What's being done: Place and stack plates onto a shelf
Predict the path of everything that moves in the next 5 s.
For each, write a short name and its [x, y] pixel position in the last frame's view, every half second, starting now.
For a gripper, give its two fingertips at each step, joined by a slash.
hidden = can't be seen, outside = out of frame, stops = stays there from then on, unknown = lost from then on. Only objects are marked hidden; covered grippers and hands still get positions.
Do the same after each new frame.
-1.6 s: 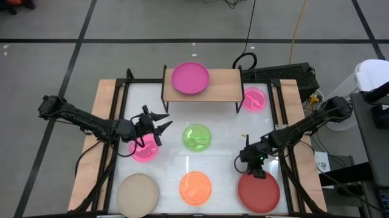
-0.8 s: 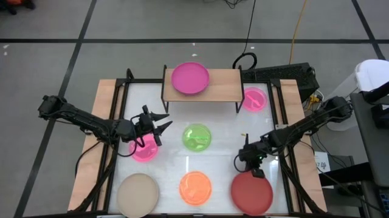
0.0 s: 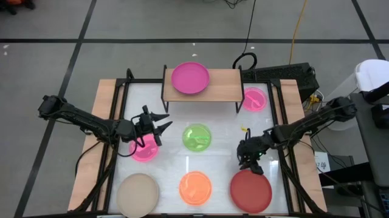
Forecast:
red plate: [250, 191] [250, 192] [246, 184] [227, 143] [207, 102] [193, 75] [193, 77] [195, 73] [194, 71] [192, 74] [190, 77]
robot's right gripper: [240, 169]/[239, 165] [242, 174]/[241, 168] [244, 173]/[244, 173] [227, 140]/[227, 140] [234, 73]/[234, 73] [206, 65]/[206, 65] [207, 64]/[208, 63] [214, 57]/[214, 57] [208, 59]/[209, 59] [205, 61]/[209, 60] [205, 84]/[205, 79]

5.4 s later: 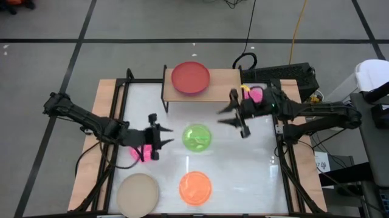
beige plate: [138, 196] [138, 196] [138, 196] [138, 196] [139, 197] [149, 191] [167, 180] [188, 120] [192, 123] [193, 130] [193, 135]
translucent green plate: [197, 137] [197, 137] [197, 137] [197, 137] [197, 137] [197, 137] [197, 137] [197, 137] [197, 143] [200, 152] [203, 161]
robot's left gripper: [174, 131]/[174, 139] [159, 162]/[157, 169] [152, 172]/[149, 179] [151, 175]/[148, 182] [146, 175]/[145, 178] [155, 173]/[155, 174] [172, 158]/[171, 160] [182, 103]/[182, 105] [170, 56]/[172, 58] [179, 67]/[180, 69] [186, 113]/[186, 115]
robot's right gripper: [218, 120]/[216, 114] [228, 143]/[226, 136] [229, 143]/[226, 137] [227, 141]/[225, 135] [227, 141]/[225, 135] [225, 137]/[224, 131] stops

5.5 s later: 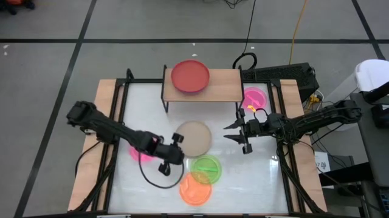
beige plate: [193, 139] [193, 139] [193, 135] [192, 130] [193, 93] [190, 74] stops
robot's left gripper: [184, 154]/[182, 156] [185, 149]/[183, 155] [184, 149]/[183, 152] [185, 145]/[185, 146] [186, 111]/[186, 111] [184, 87]/[184, 88] [184, 85]/[185, 91] [178, 99]/[180, 108] [174, 143]/[175, 152] [174, 136]/[176, 144] [176, 134]/[177, 141]
robot's right gripper: [224, 135]/[223, 129] [224, 135]/[223, 129] [223, 135]/[222, 129] [223, 136]/[222, 130] [223, 134]/[222, 128] [222, 132]/[222, 126] [222, 132]/[222, 126] [221, 133]/[221, 128] [222, 138]/[221, 132] [225, 176]/[222, 170] [221, 180]/[218, 175]

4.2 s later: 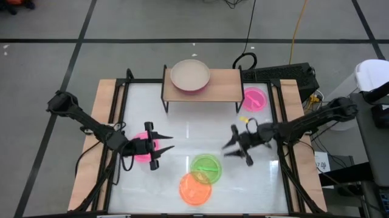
translucent green plate: [205, 170] [205, 169] [205, 169] [207, 165] [212, 147] [221, 101] [226, 86] stops
robot's left gripper: [173, 139]/[174, 147] [175, 134]/[176, 142] [176, 134]/[177, 141] [176, 133]/[177, 141] [176, 132]/[178, 140] [177, 127]/[179, 135] stops
robot's right gripper: [223, 154]/[221, 148] [224, 180]/[221, 175] [220, 180]/[218, 175] [218, 173]/[217, 172] [214, 162]/[214, 162] [219, 111]/[219, 111] [221, 98]/[221, 98] [220, 95]/[220, 95] [217, 94]/[220, 89] [221, 101]/[225, 95] [231, 117]/[232, 111]

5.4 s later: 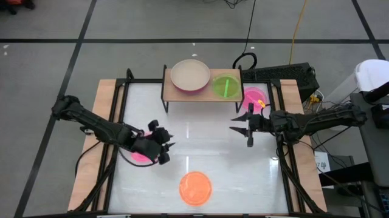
translucent pink plate: [143, 147] [143, 146] [143, 145] [147, 146] [148, 146] [177, 124] [207, 101] [226, 86] stops
robot's left gripper: [173, 136]/[176, 143] [157, 155]/[160, 160] [153, 156]/[157, 161] [154, 155]/[157, 160] [154, 155]/[156, 159] [167, 146]/[167, 146] [207, 117]/[207, 117] [214, 95]/[213, 95] [219, 91]/[217, 95] [211, 87]/[210, 93] [186, 92]/[188, 97]
robot's right gripper: [230, 126]/[230, 120] [230, 127]/[231, 120] [230, 126]/[231, 120] [230, 126]/[231, 120] [230, 127]/[231, 120] [230, 126]/[231, 120] [236, 123]/[236, 116] [244, 119]/[244, 113] [244, 120]/[244, 113] [241, 122]/[242, 115] [234, 130]/[234, 123]

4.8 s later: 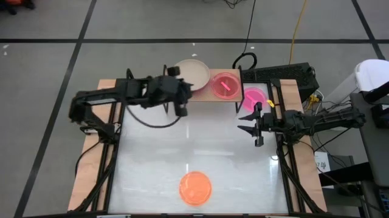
translucent pink plate: [253, 99] [253, 99] [253, 99] [253, 99] [253, 99] [253, 97] [255, 95] [260, 82] [250, 68] [225, 83] [224, 84]
robot's left gripper: [193, 84]/[194, 90] [182, 111]/[183, 116] [179, 124]/[180, 129] stops
robot's right gripper: [239, 126]/[238, 119] [227, 132]/[228, 125] [240, 123]/[241, 117] [247, 113]/[249, 108] [251, 108]/[253, 104] [253, 107]/[253, 106] [249, 100]/[249, 100] [254, 87]/[254, 87] [246, 76]/[246, 76] [220, 89]/[220, 89] [219, 93]/[219, 92]

